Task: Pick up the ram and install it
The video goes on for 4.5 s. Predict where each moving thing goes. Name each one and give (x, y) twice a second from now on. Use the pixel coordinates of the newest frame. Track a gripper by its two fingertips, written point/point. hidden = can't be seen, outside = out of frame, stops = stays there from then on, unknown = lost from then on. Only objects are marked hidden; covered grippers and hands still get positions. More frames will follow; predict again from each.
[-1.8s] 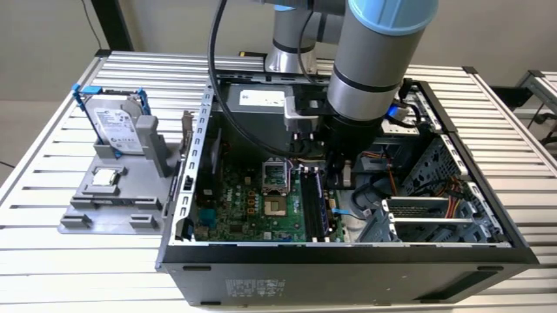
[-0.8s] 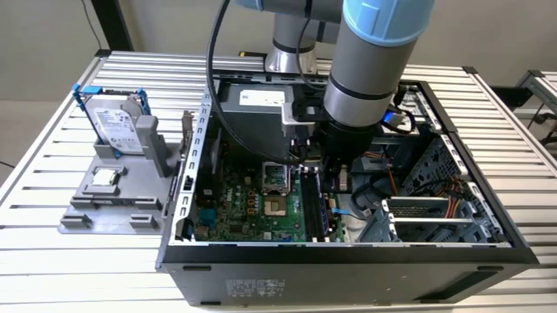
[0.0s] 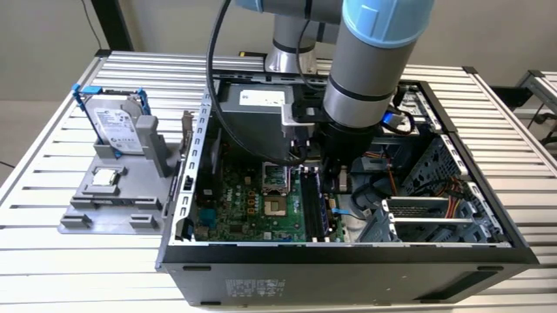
gripper: (326, 190)/(326, 190) (325, 192)/(325, 192) (324, 195)/(324, 195) (323, 198)/(323, 198) (324, 195)/(324, 195) (326, 190)/(326, 190) (327, 185)/(327, 185) (329, 180)/(329, 180) (331, 175)/(331, 175) (331, 174)/(331, 174)

